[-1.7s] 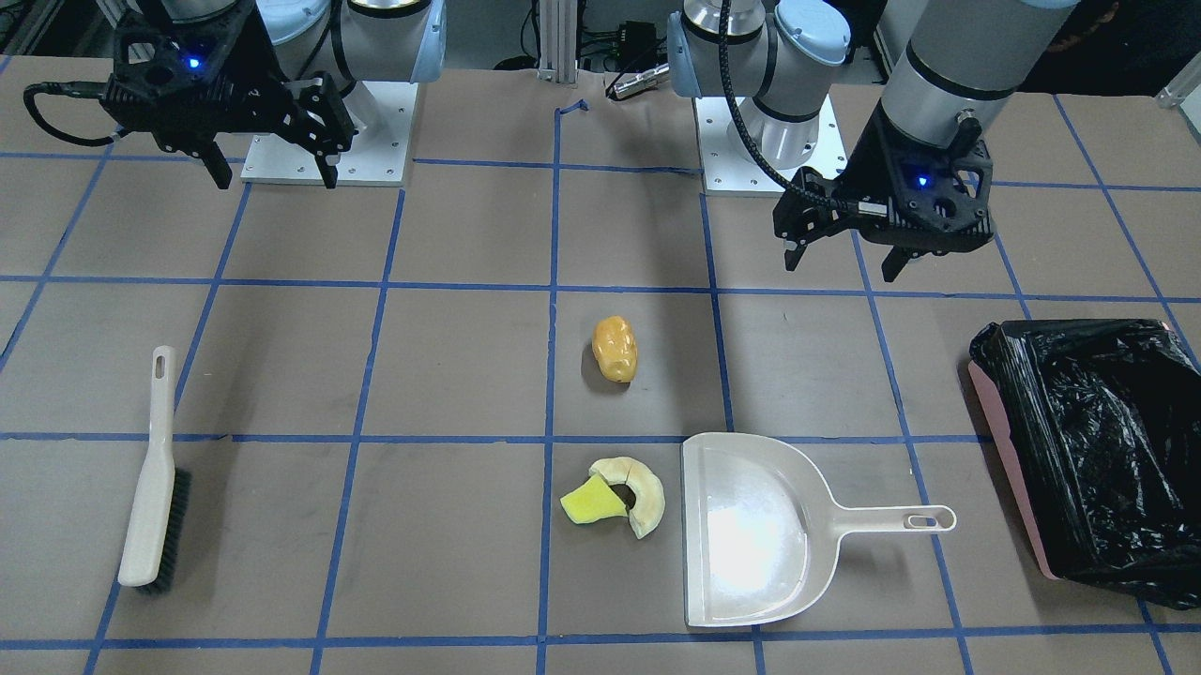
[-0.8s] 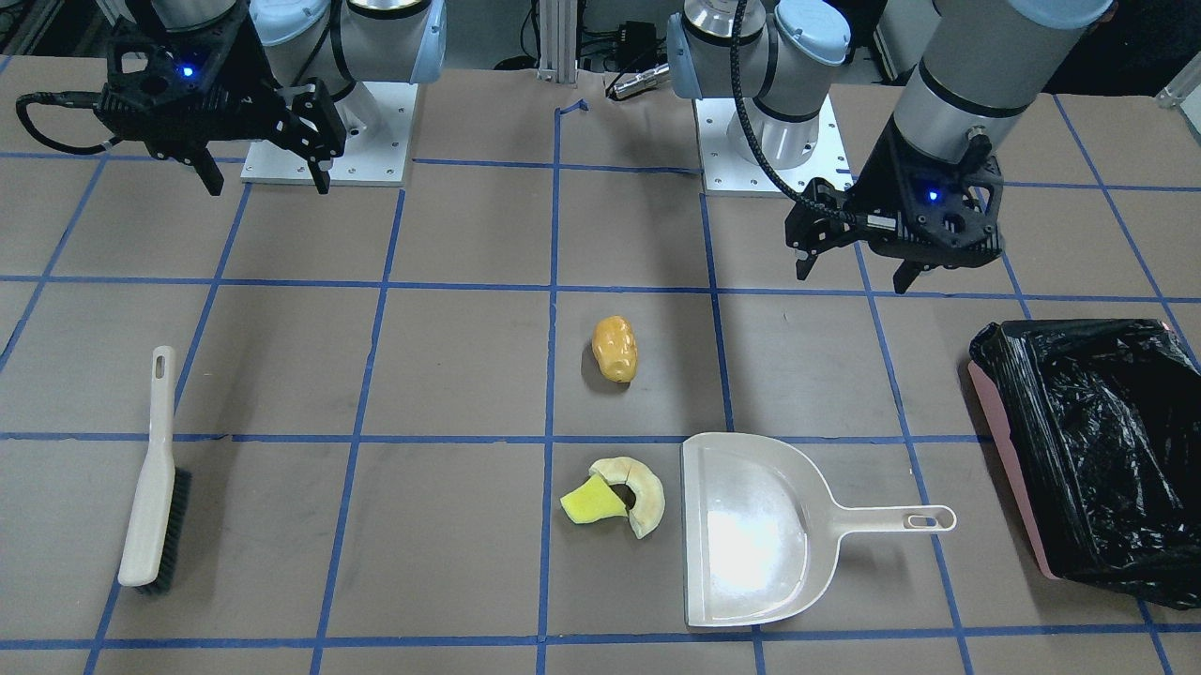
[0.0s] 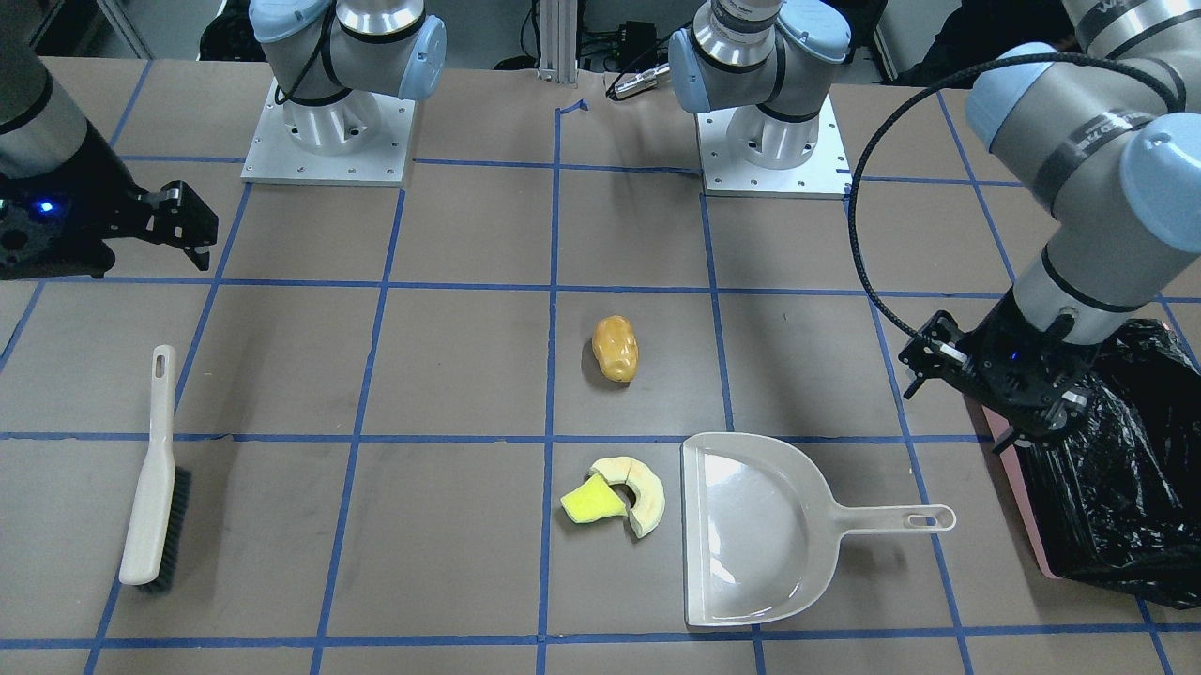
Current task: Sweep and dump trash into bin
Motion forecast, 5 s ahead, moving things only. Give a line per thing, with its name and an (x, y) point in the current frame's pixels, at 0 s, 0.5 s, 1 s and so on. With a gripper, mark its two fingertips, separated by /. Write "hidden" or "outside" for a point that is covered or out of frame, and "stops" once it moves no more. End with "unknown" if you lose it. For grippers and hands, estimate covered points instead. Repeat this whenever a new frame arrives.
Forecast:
white hand brush: (154, 480) (154, 480) (154, 480) (154, 480) (154, 480) (154, 480) (163, 475) (185, 462) (227, 453) (365, 457) (503, 462)
robot's left gripper: (986, 445)/(907, 395) (978, 538)/(926, 464) (945, 569)/(908, 495) (918, 554)/(887, 483) (905, 543)/(881, 488) (887, 526)/(877, 500) (880, 511)/(871, 485) (879, 497)/(870, 471) stops
robot's right gripper: (205, 265)/(108, 271) (190, 333)/(101, 344) (197, 354)/(120, 365) (201, 366)/(135, 375) (187, 389)/(121, 396) (193, 396)/(135, 402) (185, 397)/(146, 402) (171, 392)/(148, 394) (251, 358)/(227, 358) (399, 340)/(378, 338) (519, 366)/(499, 365)

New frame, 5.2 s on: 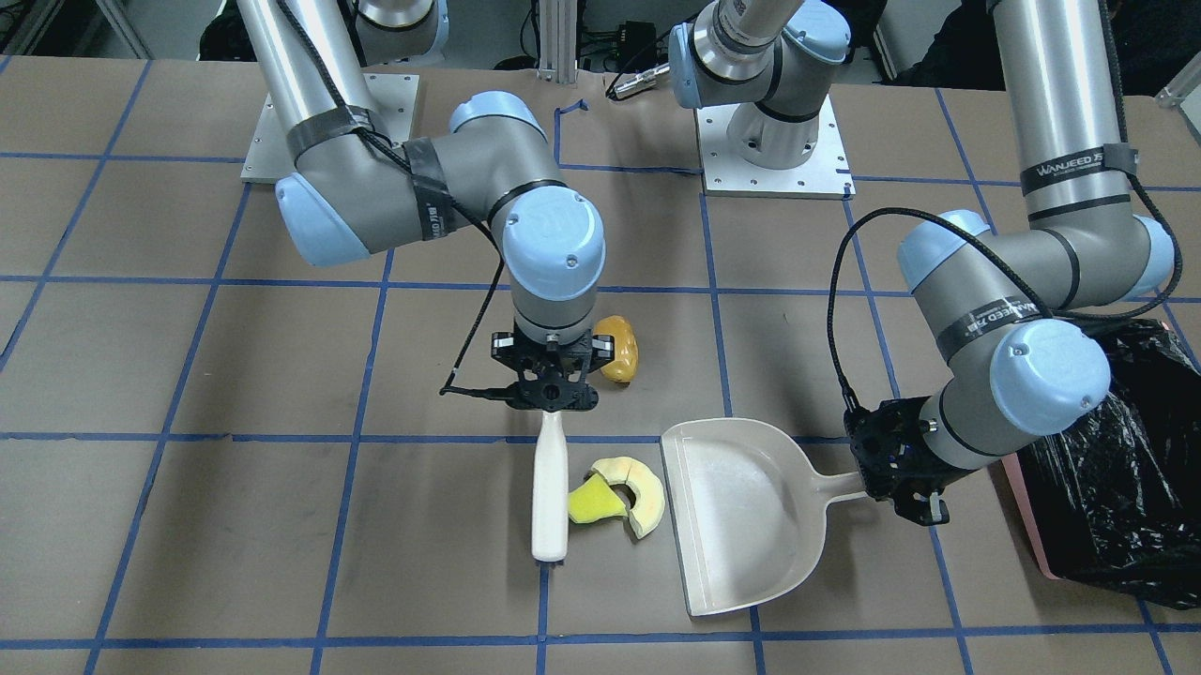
white hand brush: (550, 463) (601, 466) (652, 470) (671, 449) (565, 333) (552, 279) (630, 292) (687, 317) (657, 329) (627, 341) (600, 360)
white dustpan: (769, 512) (771, 506) (773, 500) (775, 481) (772, 413) (768, 370) (764, 359) (768, 363) (777, 374) (785, 385) (791, 397)
orange-brown potato: (614, 349) (614, 349) (614, 349) (614, 349) (614, 349) (616, 349) (662, 363) (728, 395) (707, 420) (686, 444) (668, 463)
yellow sponge piece: (595, 501) (655, 502) (715, 503) (762, 491) (762, 425) (757, 382) (761, 378) (778, 397) (788, 406) (797, 416) (805, 426)
pale curved melon slice: (632, 493) (681, 482) (729, 472) (767, 450) (766, 386) (761, 346) (756, 335) (759, 340) (768, 349) (777, 359) (784, 368)
robot's left gripper: (876, 495)/(868, 470) (876, 496)/(868, 470) (877, 495)/(869, 470) (886, 476)/(880, 450) (892, 411)/(888, 387) (865, 354)/(860, 331) (863, 345)/(858, 323) (862, 347)/(857, 324) (869, 353)/(863, 331) (881, 362)/(874, 339) (902, 369)/(892, 346)
robot's right gripper: (560, 375)/(540, 375) (647, 388)/(628, 388) (725, 387)/(705, 388) (679, 366)/(657, 366) (586, 246)/(566, 242) (564, 200)/(547, 194) (651, 222)/(634, 220) (713, 243)/(695, 243) (699, 250)/(681, 251) (657, 252)/(638, 253) (589, 268)/(568, 268)

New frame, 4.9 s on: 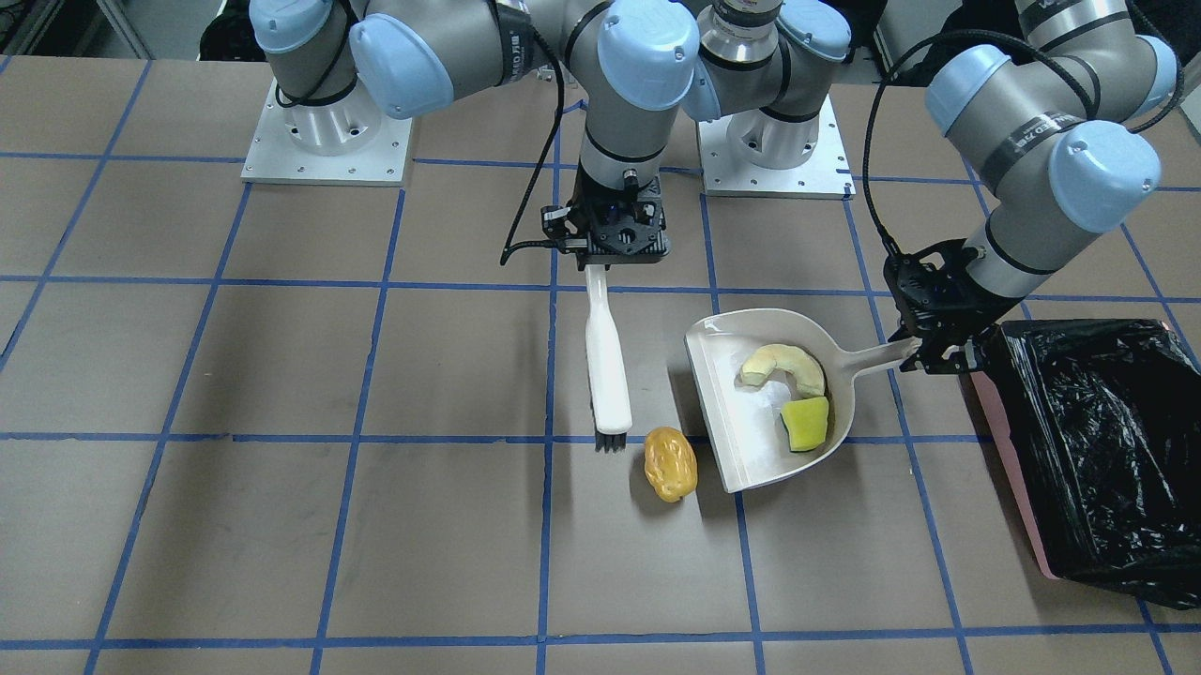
white hand brush: (604, 351) (585, 392) (565, 433) (559, 460) (607, 437) (681, 419) (707, 421) (698, 427) (610, 437) (522, 448) (367, 444)
white dustpan: (792, 394) (789, 406) (787, 419) (784, 429) (783, 429) (783, 429) (785, 433) (793, 438) (816, 448) (839, 457) (940, 445)
orange-brown potato: (670, 463) (659, 464) (648, 464) (640, 465) (649, 464) (724, 454) (749, 458) (775, 465) (805, 476) (836, 487) (945, 474)
yellow sponge piece: (805, 424) (803, 436) (801, 448) (799, 458) (796, 459) (796, 459) (802, 463) (815, 467) (844, 474) (872, 480) (975, 460)
pale curved melon slice: (784, 366) (783, 378) (782, 390) (780, 400) (777, 401) (777, 401) (780, 405) (789, 409) (809, 415) (829, 421) (918, 406)
robot's left gripper: (900, 368)/(890, 345) (904, 370)/(895, 347) (904, 395)/(895, 372) (891, 407)/(882, 384) (888, 408)/(880, 384) (888, 407)/(880, 384) (888, 407)/(880, 384) (894, 411)/(885, 388) (904, 413)/(893, 390) (941, 415)/(927, 392) (1034, 399)/(1014, 376)
robot's right gripper: (604, 265)/(584, 265) (567, 272)/(546, 273) (529, 330)/(509, 333) (543, 374)/(524, 376) (607, 351)/(588, 351) (686, 337)/(668, 336) (732, 336)/(714, 335) (708, 341)/(690, 341) (659, 347)/(640, 347) (560, 348)/(539, 346) (399, 341)/(377, 339)

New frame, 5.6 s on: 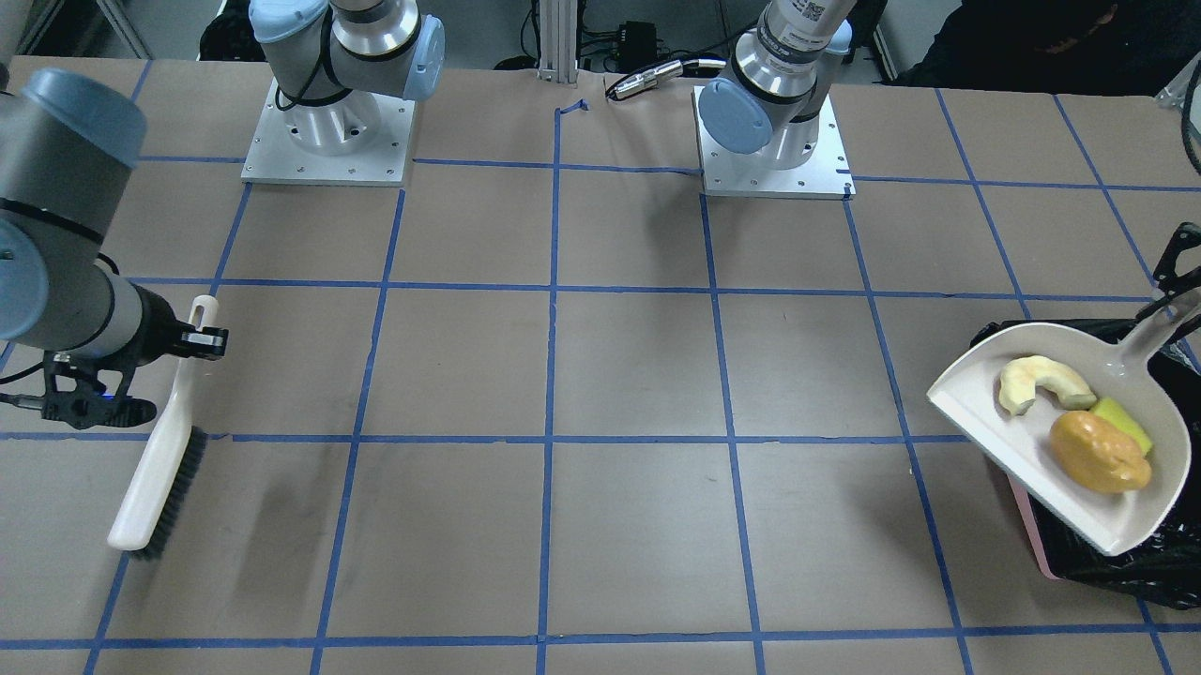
white hand brush: (163, 435) (131, 469) (126, 481) stops
white dustpan: (1083, 424) (1128, 382) (1162, 343) (1178, 321) (1178, 317) (1178, 327) (1177, 345) (1132, 393) (1055, 462) (978, 532) (905, 538)
orange-brown potato: (1098, 452) (1162, 407) (1180, 399) (1164, 416) (1119, 454) (1097, 472) stops
yellow sponge piece: (1120, 427) (1176, 372) hidden hidden (1195, 377) (1192, 392) (1163, 441) (1142, 467) (1135, 470) (1128, 474) (1126, 474)
pale curved melon slice: (1045, 383) (1109, 339) (1152, 324) (1145, 343) (1089, 393) (1062, 416) (1062, 416) (1062, 416) (1062, 416) (1062, 416) hidden
robot's left gripper: (1160, 341)/(1136, 322) outside/(1199, 272) outside outside outside outside outside outside outside (1166, 477)/(1140, 450) (952, 538)/(940, 508)
robot's right gripper: (213, 353)/(191, 350) (164, 387)/(142, 385) (162, 403)/(139, 401) (156, 423)/(83, 418) (139, 379)/(40, 374) (197, 249)/(87, 248) (228, 207)/(119, 209) stops

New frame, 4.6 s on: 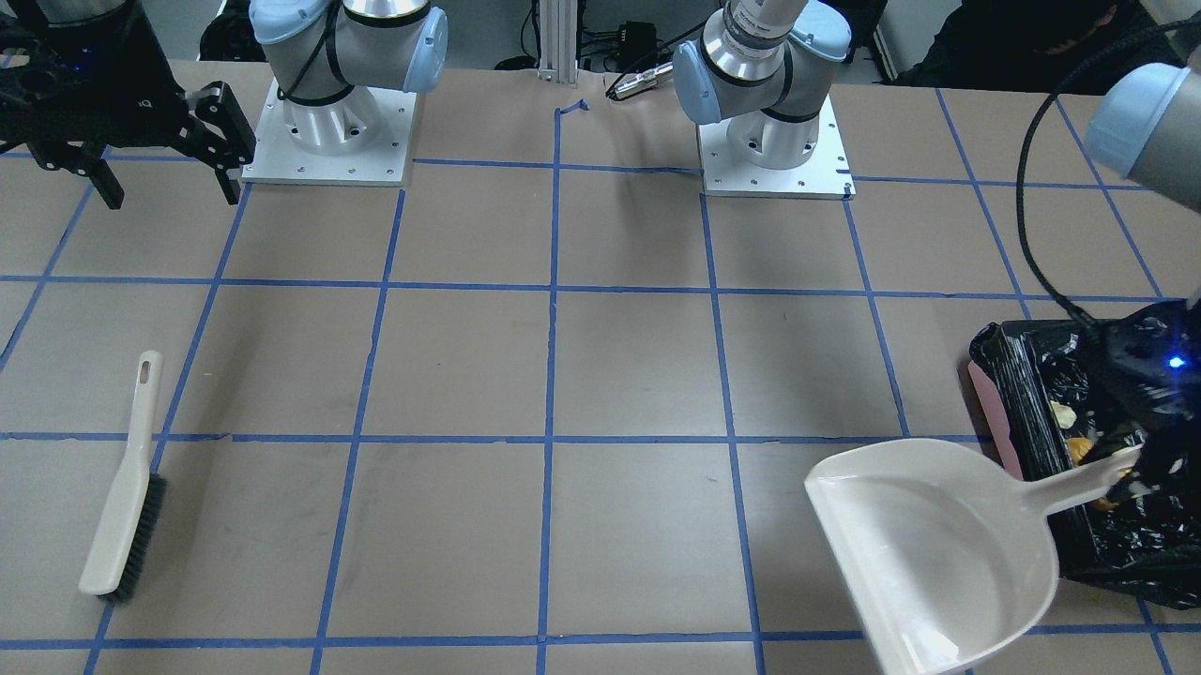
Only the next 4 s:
white dustpan: (961, 547) (890, 536) (819, 524) (781, 519) (778, 521) stops
robot's left gripper: (1113, 496)/(1089, 468) (933, 543)/(923, 514) (903, 536)/(898, 509) (884, 532)/(879, 505) (894, 529)/(883, 486) (939, 463)/(895, 394) (891, 349)/(811, 293) (899, 247)/(804, 216) (897, 218)/(803, 196)

